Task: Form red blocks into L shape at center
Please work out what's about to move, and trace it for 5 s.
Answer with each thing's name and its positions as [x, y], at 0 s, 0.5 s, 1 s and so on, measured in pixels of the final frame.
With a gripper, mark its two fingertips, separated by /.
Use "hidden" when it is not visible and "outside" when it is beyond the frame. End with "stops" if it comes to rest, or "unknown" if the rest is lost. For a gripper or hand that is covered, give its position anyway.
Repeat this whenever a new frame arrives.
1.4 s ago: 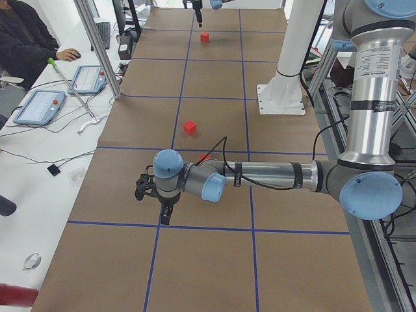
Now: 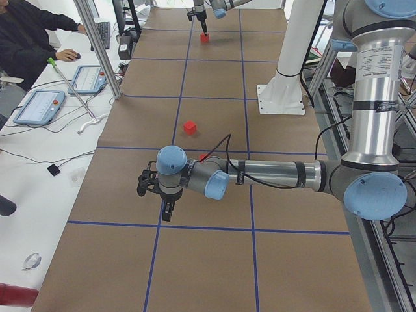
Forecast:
red block: [205, 38] [205, 38] [202, 37] [199, 35] [193, 35] [195, 51] [198, 71] [200, 85] [202, 91] [204, 94] [204, 96]
robot's right gripper: [207, 37]/[206, 32] [206, 39]/[205, 33] [206, 38]/[206, 35] [200, 36]/[200, 33] [193, 34]/[194, 31] [191, 49]/[193, 46] [198, 73]/[201, 70] [200, 88]/[202, 84] [202, 94]/[205, 90] stops

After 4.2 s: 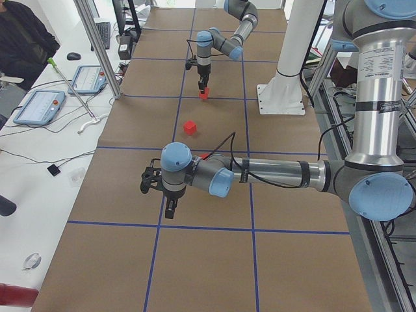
red block: [190, 127] [190, 127] [190, 127] [190, 127] [190, 127] [190, 127] [190, 127] [190, 127] [189, 124] [185, 99] [188, 93]
robot's left gripper: [170, 214]/[176, 193] [170, 212]/[175, 191] [169, 203]/[173, 182] [176, 163]/[173, 145] [193, 127]/[185, 113] [198, 125]/[189, 114] [194, 127]/[184, 116] [194, 130]/[185, 120] [192, 129]/[185, 121] [187, 102]/[183, 96] [189, 91]/[188, 84]
robot's right gripper: [203, 95]/[205, 91] [204, 96]/[206, 91] [202, 94]/[206, 86] [193, 70]/[197, 64] [190, 52]/[193, 46] [191, 48]/[193, 43] stops

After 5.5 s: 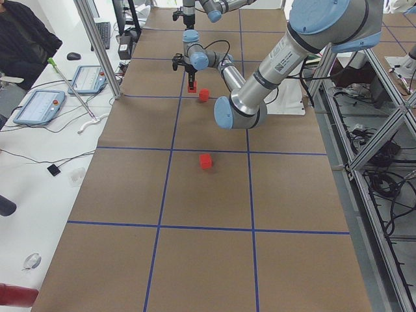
red block: [192, 87] [194, 89] [196, 91] [196, 92] stops
robot's left gripper: [192, 89]/[192, 83] [193, 90]/[194, 84] [195, 93]/[196, 88] [196, 95]/[197, 90] [195, 96]/[196, 90] [195, 96]/[196, 91] [195, 96]/[196, 91] [195, 97]/[196, 92] [191, 95]/[193, 85] [195, 111]/[198, 100] [201, 149]/[204, 136]

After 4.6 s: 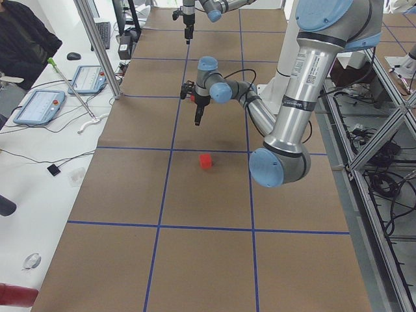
red block: [205, 161] [205, 161] [205, 161] [205, 161] [205, 160] [199, 143] [193, 126] [189, 113] [186, 105] [184, 102] [186, 101]
robot's left gripper: [197, 122]/[200, 111] [203, 156]/[206, 143] [204, 165]/[203, 150] [202, 166]/[200, 152] [200, 165]/[198, 156] [204, 159]/[202, 151] [190, 135]/[188, 127] [186, 117]/[182, 110] [183, 108]/[176, 103] [186, 105]/[178, 103] [193, 106]/[184, 106]

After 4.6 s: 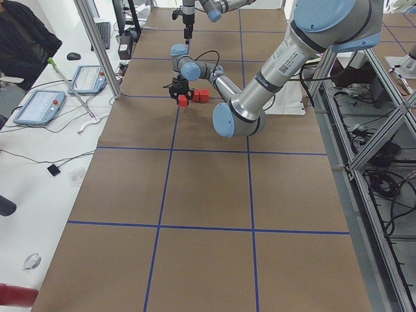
red block: [183, 101] [187, 101] [190, 102] [194, 102] stops
robot's left gripper: [187, 105]/[179, 104] [195, 106]/[186, 106] [198, 106]/[189, 106] stops

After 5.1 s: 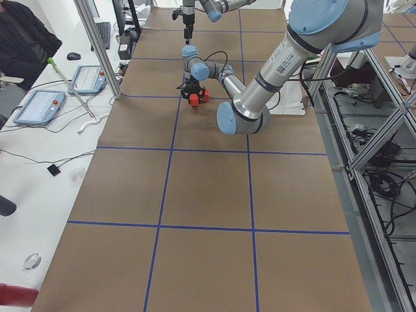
robot's left gripper: [199, 103]/[190, 104] [198, 103]/[190, 104] [201, 101]/[187, 102] [200, 102]/[186, 102] [202, 104]/[188, 105] [206, 103]/[192, 103] [211, 105]/[196, 106] [211, 104]/[197, 105] stops

